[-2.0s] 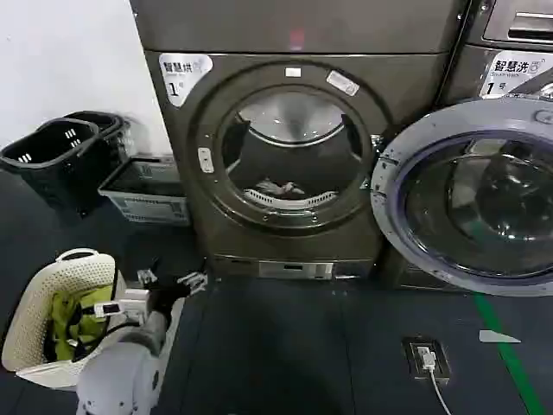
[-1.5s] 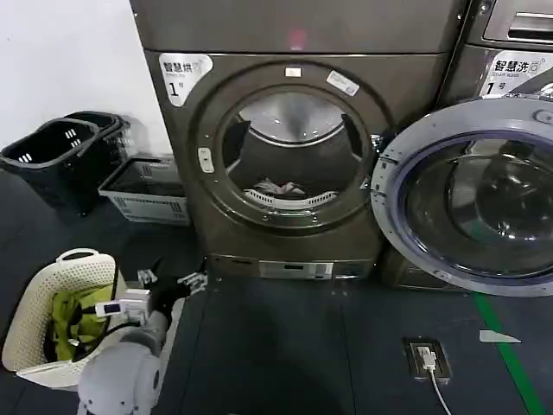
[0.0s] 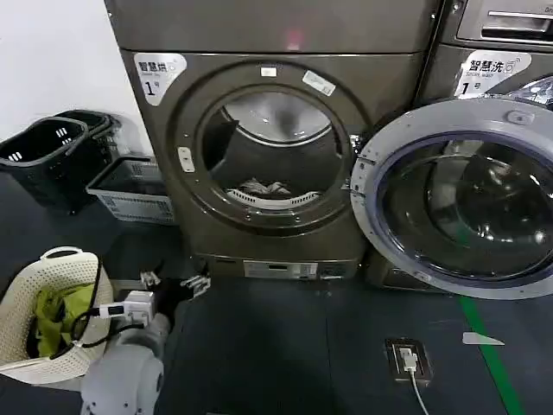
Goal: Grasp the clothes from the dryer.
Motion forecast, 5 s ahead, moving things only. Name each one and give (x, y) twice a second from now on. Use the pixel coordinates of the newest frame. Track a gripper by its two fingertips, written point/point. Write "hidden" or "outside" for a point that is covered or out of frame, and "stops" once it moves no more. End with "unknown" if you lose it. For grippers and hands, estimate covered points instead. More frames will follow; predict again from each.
grey and white cloth: (264, 188) (254, 188) (246, 188) (245, 188) (244, 191) (244, 197) (244, 203) (245, 209) (244, 217) (243, 226) (241, 236)
robot gripper: (163, 259)/(207, 261) (165, 260)/(209, 263) (167, 261)/(211, 264) (168, 259)/(212, 263) (172, 258)/(215, 263) (174, 258)/(216, 263) (176, 258)/(218, 263) (178, 257)/(219, 264) (180, 256)/(221, 263) stops

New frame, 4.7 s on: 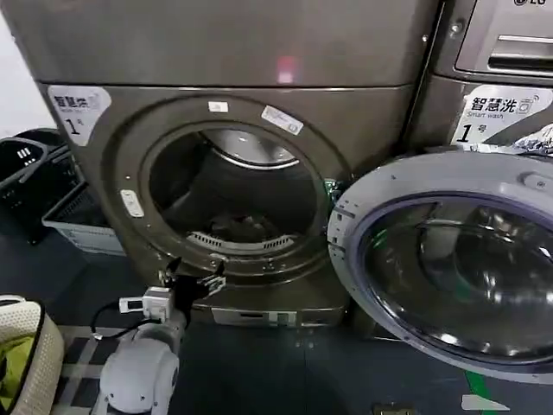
grey and white cloth: (242, 229) (241, 241) (240, 253) (240, 263) (242, 271) (243, 276) (243, 276) (243, 276) (248, 274) (256, 272) (264, 269)
robot gripper: (181, 257)/(223, 261) (181, 257)/(223, 261) (181, 257)/(223, 261) (184, 254)/(224, 259) (188, 249)/(227, 254) (203, 243)/(235, 254) (224, 245)/(237, 266) (232, 257)/(229, 278) (238, 261)/(231, 278) (245, 260)/(240, 272) (251, 259)/(250, 265)

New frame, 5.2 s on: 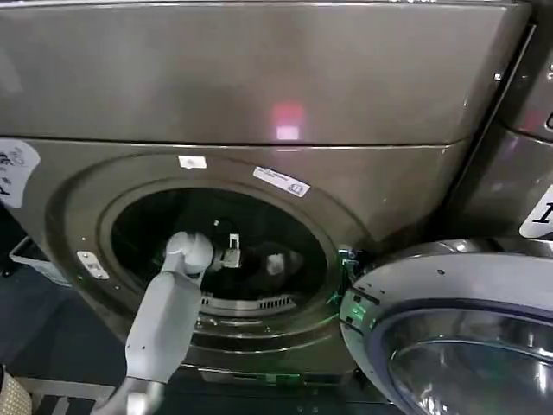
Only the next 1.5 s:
grey and white cloth: (270, 264) (267, 237) (251, 224) (240, 219)
robot gripper: (257, 253)/(257, 260) (258, 221)/(262, 227) (243, 202)/(250, 205) (232, 198)/(239, 200)

